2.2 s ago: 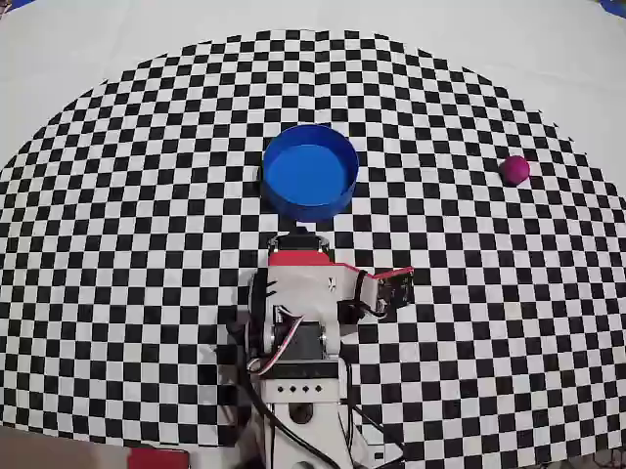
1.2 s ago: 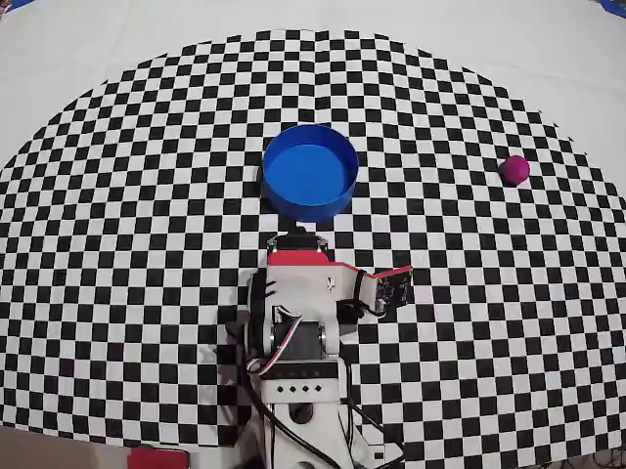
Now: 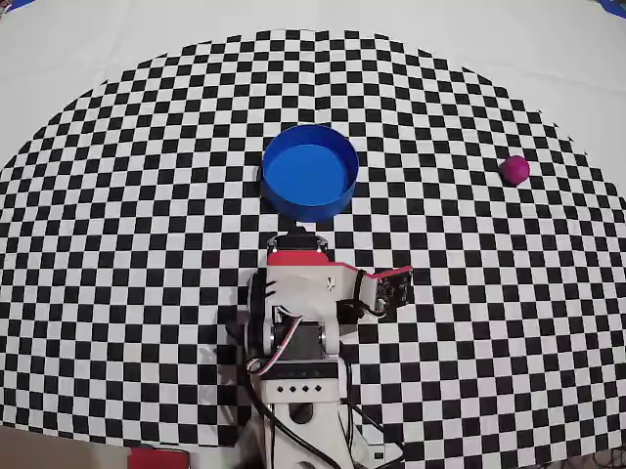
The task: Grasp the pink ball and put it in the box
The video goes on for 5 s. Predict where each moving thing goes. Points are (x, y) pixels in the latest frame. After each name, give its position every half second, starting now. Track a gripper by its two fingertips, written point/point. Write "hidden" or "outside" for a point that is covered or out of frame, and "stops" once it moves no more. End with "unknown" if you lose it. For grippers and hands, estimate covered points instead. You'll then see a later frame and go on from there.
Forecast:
gripper: (305, 205)/(305, 205) (305, 205)/(305, 205) (305, 205)/(305, 205) (305, 205)/(305, 205) (303, 160)/(303, 160) (302, 123)/(302, 123) (308, 125)/(308, 125) (311, 124)/(310, 124) (311, 121)/(275, 121) (321, 121)/(277, 121) (379, 126)/(335, 117)

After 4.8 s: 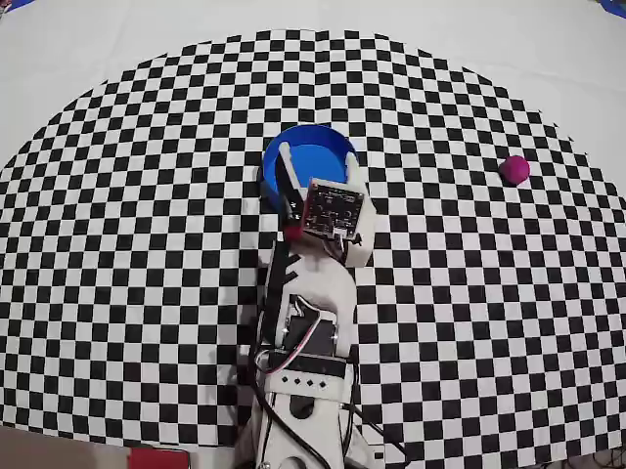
gripper: (355, 124)/(311, 119) (422, 136)/(380, 122) (486, 165)/(447, 141) (507, 186)/(472, 159) (504, 198)/(470, 171) (509, 192)/(477, 166) (520, 183)/(489, 158) (528, 175)/(498, 151) (539, 166)/(511, 143) (549, 164)/(522, 142) (553, 160)/(527, 138)

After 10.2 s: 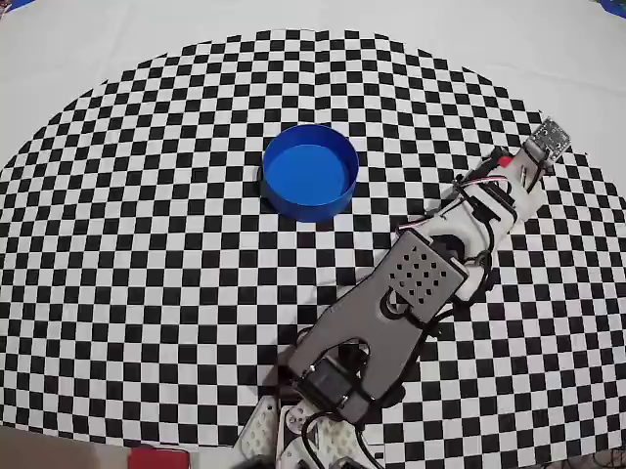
gripper: (559, 149)/(536, 129) (558, 148)/(535, 129) (558, 148)/(546, 137) (559, 149)/(547, 139) (561, 144)/(549, 134) (568, 136)/(556, 125) (577, 135)/(563, 123) (587, 123)/(573, 110) (566, 113)/(551, 101) (531, 95)/(515, 84) (473, 70)/(454, 63)

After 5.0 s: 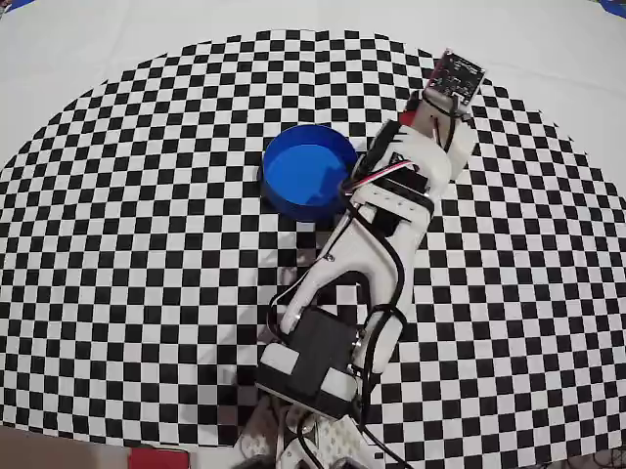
gripper: (473, 70)/(454, 63) (407, 64)/(387, 59) (379, 65)/(359, 62) (352, 80)/(331, 78) (341, 90)/(321, 89) (336, 100)/(316, 100) (336, 104)/(316, 104) (336, 108)/(316, 107) (336, 118)/(316, 117) stops

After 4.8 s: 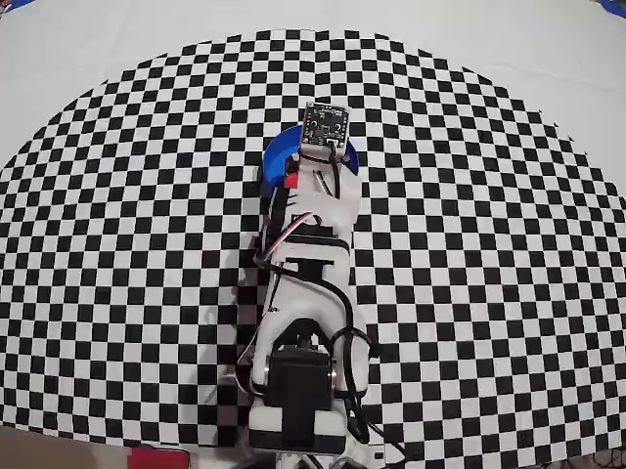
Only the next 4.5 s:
gripper: (340, 124)/(321, 123) (338, 117)/(319, 116) (339, 116)/(320, 115) (339, 115)/(320, 114) (339, 114)/(318, 113) (341, 109)/(302, 106) (341, 62)/(304, 45) (334, 96)/(334, 95) (323, 180)/(323, 180) (319, 206)/(319, 205)

